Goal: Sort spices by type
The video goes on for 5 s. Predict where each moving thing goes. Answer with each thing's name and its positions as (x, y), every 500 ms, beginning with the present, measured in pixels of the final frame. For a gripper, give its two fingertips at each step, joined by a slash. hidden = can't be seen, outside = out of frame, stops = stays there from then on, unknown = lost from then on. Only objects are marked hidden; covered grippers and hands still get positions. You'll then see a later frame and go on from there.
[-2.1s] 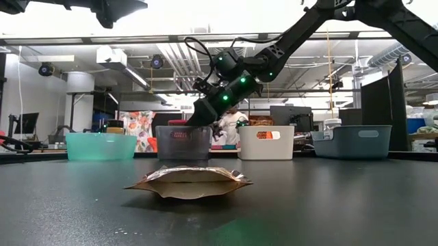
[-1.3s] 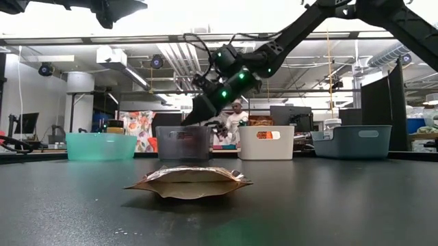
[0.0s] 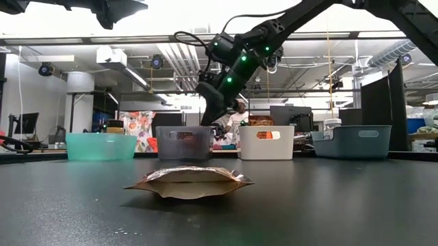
right gripper: (200, 128)/(203, 126) (199, 124)/(202, 123) (198, 124)/(201, 122) (195, 124)/(198, 123) (194, 125)/(198, 123) (192, 124)/(195, 123) (188, 125)/(192, 124) (187, 125)/(190, 124) (187, 122)/(191, 121) (189, 122)/(192, 122) (191, 123)/(194, 122)

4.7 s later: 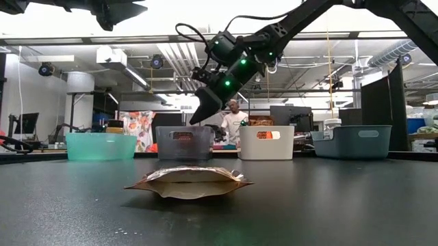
left gripper: (147, 8)/(144, 0) (147, 8)/(144, 0) (147, 8)/(144, 0) (148, 7)/(144, 0) (148, 5)/(144, 0) (148, 5)/(144, 0) (148, 6)/(144, 0) (148, 6)/(144, 0) (149, 8)/(145, 0) (159, 21)/(158, 4) (172, 19)/(167, 2)
right gripper: (190, 124)/(193, 123) (192, 123)/(195, 122) (197, 116)/(200, 115) (195, 118)/(199, 118) (194, 124)/(198, 123) (196, 127)/(200, 126) (198, 128)/(202, 127) (200, 123)/(203, 122) (205, 113)/(209, 113) (237, 80)/(240, 80) (295, 43)/(311, 46)

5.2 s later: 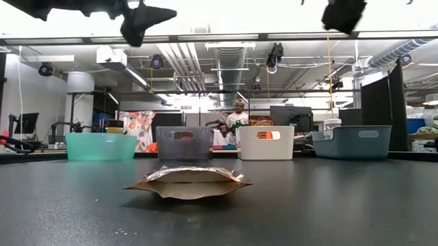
orange taco mix pouch: (189, 182) (189, 182) (189, 182) (189, 182) (189, 182) (188, 181) (182, 175) (172, 175) (156, 179) (157, 178) (161, 174)
left gripper: (177, 13)/(168, 0) (189, 36)/(176, 28) (174, 103)/(167, 97) (145, 159)/(149, 153) (155, 166)/(160, 160) (162, 174)/(168, 168) (163, 170)/(170, 165) (164, 163)/(172, 158) (162, 145)/(172, 140) (155, 173)/(179, 164) (160, 171)/(182, 165)
right gripper: (324, 28)/(347, 34) (371, 57)/(353, 38) (365, 83)/(351, 57) (352, 87)/(349, 83) (344, 81)/(341, 78) (338, 82)/(334, 77) (333, 82)/(329, 77) (330, 80)/(326, 76) (328, 79)/(325, 75) (327, 77)/(323, 73) (326, 76)/(322, 72)

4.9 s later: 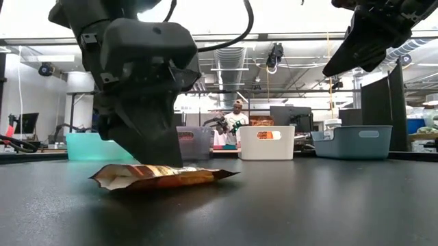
orange taco mix pouch: (159, 176) (171, 163) (216, 29) (201, 14) (193, 6) (195, 7) (223, 18) (292, 63) (305, 118) (302, 163) (302, 163)
left gripper: (157, 174)/(181, 168) (171, 159)/(182, 154) (202, 14)/(209, 10) (202, 9)/(208, 5) (203, 6)/(208, 2) (205, 7)/(210, 3) (219, 10)/(223, 2) (251, 20)/(237, 0) (262, 47)/(254, 24) (273, 83)/(274, 62) (305, 136)/(307, 128)
right gripper: (326, 77)/(322, 72) (324, 74)/(321, 70) (307, 42)/(304, 38) outside outside outside outside outside outside (309, 66)/(305, 63) (325, 66)/(321, 63)

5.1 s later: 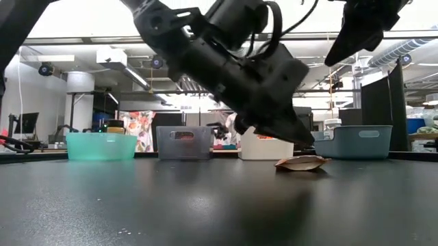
orange taco mix pouch: (302, 163) (297, 163) (292, 167) (295, 169) (297, 169) (296, 169) (295, 169) (308, 155) (315, 118) (284, 86) (271, 93)
left gripper: (311, 147)/(314, 141) (300, 158)/(303, 154) (295, 162)/(298, 159) (295, 163)/(298, 160) (297, 163)/(300, 160) (298, 163)/(300, 160) (299, 163)/(302, 160) (287, 161)/(290, 157) (277, 111)/(281, 106) (219, 44)/(222, 38) outside
right gripper: (328, 66)/(324, 63) (328, 66)/(324, 62) (344, 103)/(341, 98) (334, 129)/(326, 119) (321, 157)/(313, 149) (315, 163)/(303, 157) (309, 163)/(301, 159) (316, 141)/(310, 137) (322, 100)/(317, 96) (289, 68)/(286, 66) (275, 77)/(271, 74)

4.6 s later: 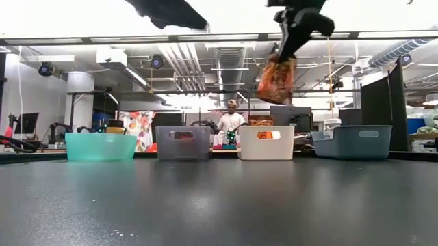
orange taco mix pouch: (276, 81) (270, 96) (264, 111) (261, 121) (261, 126) (261, 131) (261, 133) stops
right gripper: (281, 63)/(278, 60) (273, 81)/(270, 78) (265, 98)/(262, 95) (262, 109)/(259, 106) (261, 115)/(258, 113) (261, 121)/(258, 119) (261, 124)/(258, 122) stops

